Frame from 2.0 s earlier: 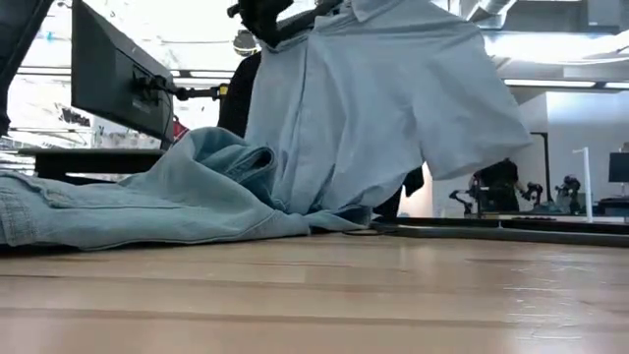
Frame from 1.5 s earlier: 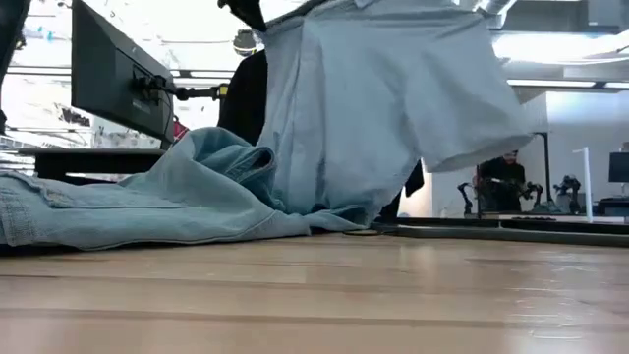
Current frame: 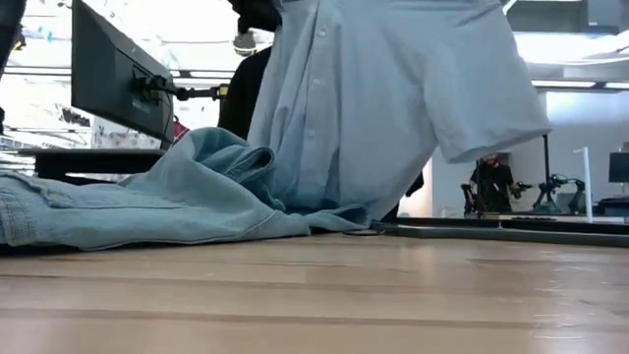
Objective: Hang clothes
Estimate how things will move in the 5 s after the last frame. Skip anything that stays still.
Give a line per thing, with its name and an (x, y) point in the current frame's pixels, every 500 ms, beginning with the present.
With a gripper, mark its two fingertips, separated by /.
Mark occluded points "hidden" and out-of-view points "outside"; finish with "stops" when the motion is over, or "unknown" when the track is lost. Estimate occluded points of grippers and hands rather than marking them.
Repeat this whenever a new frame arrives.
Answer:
light blue button-up shirt: (377, 88) (389, 88) (418, 95) (444, 113) (460, 174) (470, 211) (470, 211) (469, 213) (463, 207) (452, 188) (441, 169)
black clothes hanger: hidden hidden hidden hidden hidden (423, 221) (423, 221) (417, 221) (406, 205) (400, 164) (395, 123)
left gripper: (275, 32)/(283, 22) (270, 61)/(289, 59) (288, 105)/(313, 103) (297, 137)/(329, 134) (270, 127)/(316, 119) (253, 121)/(306, 111) (251, 123)/(304, 116) (248, 126)/(302, 120) (262, 119)/(310, 113) (302, 95)/(335, 87) (341, 72)/(360, 60)
right gripper: outside outside outside outside outside (419, 73)/(446, 75) (399, 160)/(414, 161) (384, 200)/(392, 206) (376, 196)/(383, 197) (380, 136)/(387, 137) (384, 76)/(391, 77)

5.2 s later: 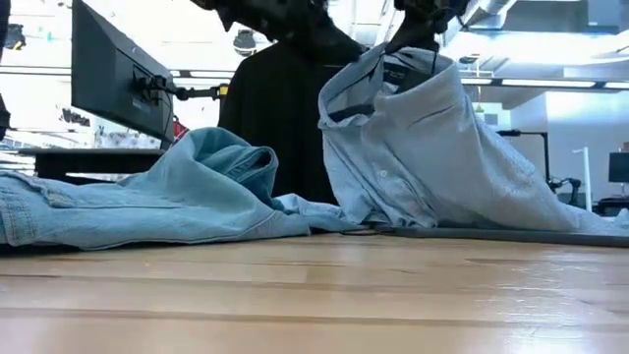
light blue button-up shirt: (436, 161) (442, 161) (446, 162) (472, 171) (463, 170) (453, 170) (444, 169) (389, 141) (337, 133) (324, 133) (323, 134)
black clothes hanger: (393, 106) (391, 123) (391, 128) (405, 161) (404, 158) (404, 155) (403, 151) (352, 92) (301, 70) (291, 70) (291, 71)
left gripper: (357, 62)/(371, 49) (377, 116)/(379, 110) (374, 149)/(386, 138) (386, 187)/(404, 169) (397, 174)/(413, 159) (407, 162)/(422, 149) (418, 149)/(431, 139) (356, 57)/(365, 53) (308, 36)/(316, 33) (296, 41)/(303, 37) (295, 41)/(302, 37)
right gripper: (385, 52)/(392, 53) (380, 49)/(387, 51) (380, 50)/(387, 52) (383, 51)/(390, 53) (386, 56)/(394, 59) (389, 62)/(398, 65) (391, 67)/(402, 71) (426, 46)/(431, 54) (427, 48)/(430, 62) (415, 84)/(421, 100) (405, 123)/(411, 127)

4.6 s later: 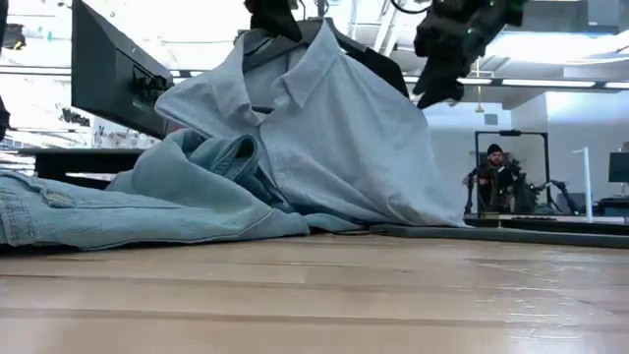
light blue button-up shirt: (323, 134) (323, 134) (323, 135) (316, 118) (289, 106) (288, 107) (284, 110) (275, 104) (277, 111) (287, 112) (291, 116)
black clothes hanger: (291, 71) (291, 71) (278, 59) (274, 24) (279, 8) (278, 10) (273, 22) (273, 26) (275, 25) (283, 23) (289, 28)
left gripper: (295, 42)/(302, 38) (295, 40)/(302, 36) (260, 25)/(267, 21) outside outside outside outside outside outside outside outside
right gripper: (413, 92)/(419, 109) (403, 131)/(409, 132) (428, 123)/(433, 124) (443, 127)/(450, 129) (447, 148)/(455, 152) (440, 158)/(450, 162) (417, 100)/(425, 103) (400, 44)/(408, 50) (419, 61)/(423, 75) (369, 33)/(378, 52) (364, 51)/(379, 65)

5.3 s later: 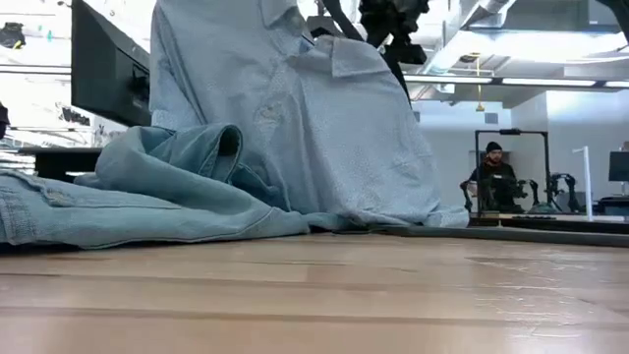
light blue button-up shirt: (291, 116) (285, 117) (264, 107) (226, 94) (224, 92) (257, 96) (278, 131) (298, 165) (307, 181) (314, 192) (314, 192)
black clothes hanger: (289, 28) (290, 28) (275, 15) (254, 8) (252, 8) hidden hidden hidden hidden hidden hidden
left gripper: outside outside outside outside outside outside outside (270, 32)/(277, 29) (261, 61)/(273, 58) (258, 86)/(277, 84) (259, 129)/(286, 126)
right gripper: (365, 54)/(380, 68) (361, 71)/(380, 90) (353, 90)/(368, 104) (322, 101)/(330, 111) (316, 97)/(321, 105) (312, 74)/(317, 81) (331, 83)/(335, 91) (349, 93)/(353, 100) (353, 96)/(359, 110) (362, 98)/(365, 120) (360, 106)/(367, 131)

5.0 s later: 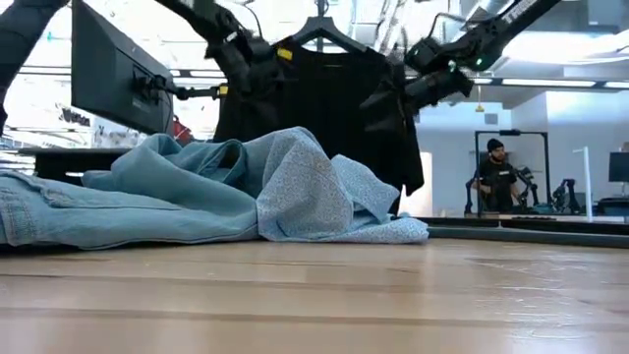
light blue button-up shirt: (314, 192) (314, 192) (314, 192) (314, 192) (306, 168) (286, 142) (305, 171) (327, 195) stops
left gripper: (259, 129)/(286, 126) (262, 143)/(291, 141) (264, 157)/(295, 155) (272, 164)/(290, 162) (273, 128)/(281, 127) (276, 88)/(283, 86) (281, 62)/(306, 55) (292, 53)/(325, 45) (296, 88)/(328, 82) (292, 144)/(325, 141) (291, 177)/(324, 175)
right gripper: (360, 106)/(367, 131) (349, 135)/(362, 155) (339, 164)/(358, 178) (325, 179)/(346, 191) (324, 163)/(346, 176) (332, 113)/(363, 125) (361, 59)/(379, 64) (390, 38)/(397, 38) (390, 78)/(401, 81) (376, 147)/(394, 155) (370, 192)/(391, 202)

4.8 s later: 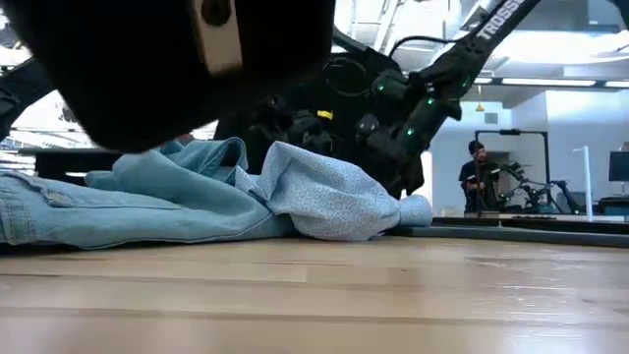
left gripper: (290, 178)/(322, 176) (293, 176)/(326, 174) (291, 184)/(320, 182) (288, 192)/(306, 190) (290, 200)/(299, 199) (291, 204)/(299, 203) (291, 204)/(299, 203) (290, 204)/(298, 203) (288, 202)/(295, 201) (286, 198)/(294, 197) (285, 194)/(293, 193)
right gripper: (368, 189)/(389, 200) (372, 197)/(393, 206) (379, 206)/(394, 208) (362, 188)/(372, 193) (358, 181)/(366, 184) (357, 173)/(363, 175) (365, 171)/(372, 172) (390, 183)/(396, 183) (400, 197)/(408, 198) (384, 203)/(398, 209) (368, 209)/(388, 219)

